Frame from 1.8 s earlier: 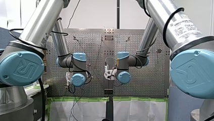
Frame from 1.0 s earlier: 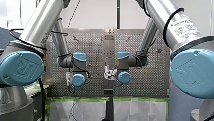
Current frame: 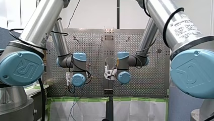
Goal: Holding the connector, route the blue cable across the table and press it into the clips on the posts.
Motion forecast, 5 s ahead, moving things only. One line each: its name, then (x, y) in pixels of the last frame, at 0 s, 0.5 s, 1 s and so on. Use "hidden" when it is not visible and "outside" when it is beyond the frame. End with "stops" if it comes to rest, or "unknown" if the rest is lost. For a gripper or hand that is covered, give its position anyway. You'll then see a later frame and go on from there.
blue cable with connector: (80, 98) (80, 98) (79, 98) (79, 99) (78, 99) (77, 97) (76, 94) (74, 90) (73, 85) (72, 82) (71, 80)
robot's left gripper: (87, 73) (87, 73) (86, 78) (85, 79) (85, 79) (83, 78) (81, 70) (79, 62) (78, 53) (75, 47) (75, 45)
robot's right gripper: (114, 72) (114, 72) (114, 72) (114, 72) (115, 82) (115, 84) (111, 74) (106, 60) (101, 56) (99, 52) (96, 46)

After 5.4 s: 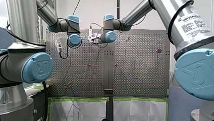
blue cable with connector: (69, 78) (68, 77) (67, 76) (66, 75) (66, 74) (65, 73) (66, 72) (67, 72) stops
robot's left gripper: (72, 42) (70, 41) (69, 37) (67, 37) (67, 36) (67, 37) (66, 38) (67, 41) (65, 42) (63, 43) (65, 44)
robot's right gripper: (93, 42) (91, 40) (91, 39) (90, 37) (89, 38) (90, 38) (92, 37) (94, 40) (94, 40) stops

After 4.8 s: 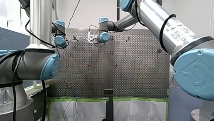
blue cable with connector: (67, 72) (68, 72) (68, 72) (68, 71) (69, 71) (69, 72) (69, 72) (69, 73) (69, 73) (71, 72) (73, 71)
robot's left gripper: (64, 44) (67, 43) (70, 36) (76, 36) (79, 36) (80, 38) (80, 40) (80, 40) (78, 45) (79, 52) (79, 60)
robot's right gripper: (95, 41) (94, 41) (94, 41) (94, 41) (94, 41) (94, 41) (94, 41) (94, 41) (95, 45) (96, 52) (99, 60)

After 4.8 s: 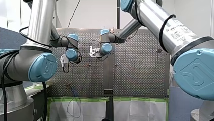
blue cable with connector: (73, 72) (74, 70) (74, 69) (74, 69) (74, 68) (75, 68) (75, 68) (75, 68) stops
robot's left gripper: (78, 60) (81, 60) (81, 66) (82, 65) (83, 66) (84, 65) (83, 67) (82, 68) (81, 67) (82, 65) (85, 61)
robot's right gripper: (98, 57) (99, 66) (101, 67) (102, 66) (103, 66) (104, 65) (106, 65) (107, 65) (109, 65) stops

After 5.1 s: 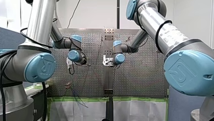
blue cable with connector: (76, 67) (77, 67) (77, 67) (77, 67) (77, 67) (77, 67) (78, 66) (78, 65) (79, 64) (80, 62) (81, 62)
robot's left gripper: (86, 60) (90, 59) (93, 61) (94, 62) (95, 63) (95, 63) (94, 58) (93, 52) (94, 44) (95, 37) (98, 41)
robot's right gripper: (109, 65) (110, 65) (110, 65) (110, 65) (110, 65) (110, 65) (111, 60) (110, 52) (113, 46) (115, 37) (116, 35)

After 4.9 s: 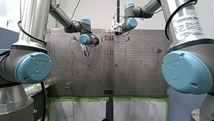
robot's left gripper: (98, 41) (97, 41) (97, 38) (97, 39) (97, 42) (96, 43) (96, 41) (97, 38) (101, 36) (103, 33) (106, 35)
robot's right gripper: (116, 33) (115, 39) (114, 38) (115, 38) (117, 38) (118, 40) (119, 40) (119, 40) (121, 40) stops

